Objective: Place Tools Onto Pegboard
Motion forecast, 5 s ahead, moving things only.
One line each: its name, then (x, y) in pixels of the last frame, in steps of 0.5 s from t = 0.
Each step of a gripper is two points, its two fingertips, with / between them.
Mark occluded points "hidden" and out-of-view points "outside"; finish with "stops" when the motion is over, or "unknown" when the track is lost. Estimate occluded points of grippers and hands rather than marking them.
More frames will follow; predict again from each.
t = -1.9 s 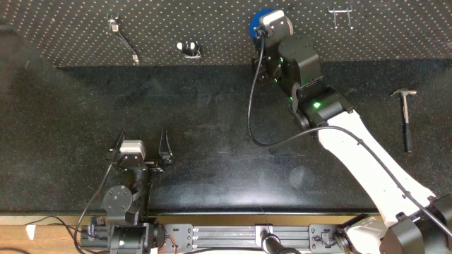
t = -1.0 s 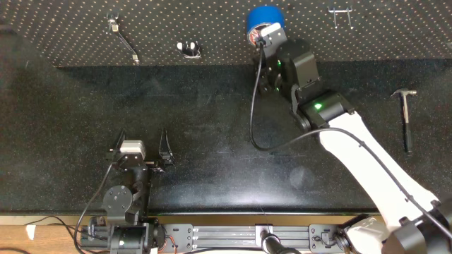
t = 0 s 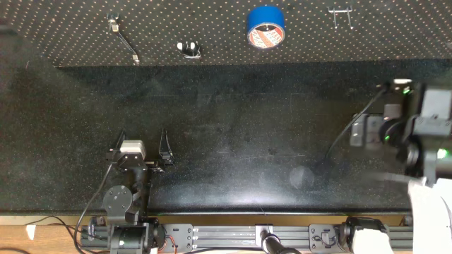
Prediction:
right gripper: (352, 123)/(395, 117) (380, 131)/(418, 127) (396, 135)/(431, 132) (397, 133)/(429, 131) (395, 131)/(426, 129) (392, 130)/(422, 127) (388, 131)/(419, 127) (389, 132)/(417, 128) (391, 132)/(415, 129) stops

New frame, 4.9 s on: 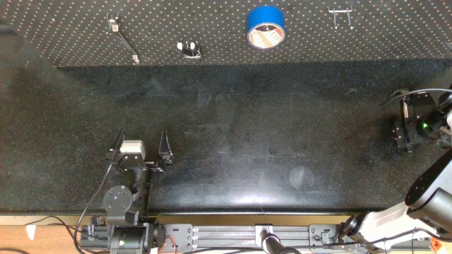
claw hammer with black grip: (406, 119) (406, 119) (406, 119) (405, 119) (406, 117) (385, 79) (363, 41) (351, 25) (343, 32) (338, 32) (338, 31)
right gripper: (393, 131)/(415, 128) (393, 131)/(414, 128) (398, 131)/(412, 129) (404, 131)/(410, 130) (404, 130)/(410, 129) (382, 99)/(388, 99) (360, 69)/(366, 68) (348, 53)/(354, 53) (339, 52)/(348, 52) (333, 62)/(355, 60) (335, 105)/(370, 98)

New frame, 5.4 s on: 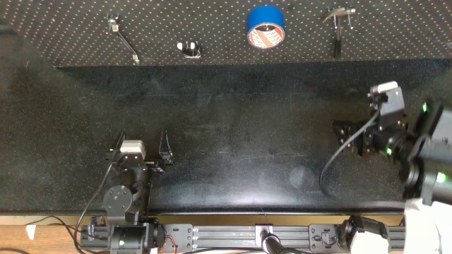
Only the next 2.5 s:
right gripper: (333, 121)/(374, 112) (356, 103)/(401, 107) (342, 115)/(386, 114) (328, 128)/(371, 121) stops

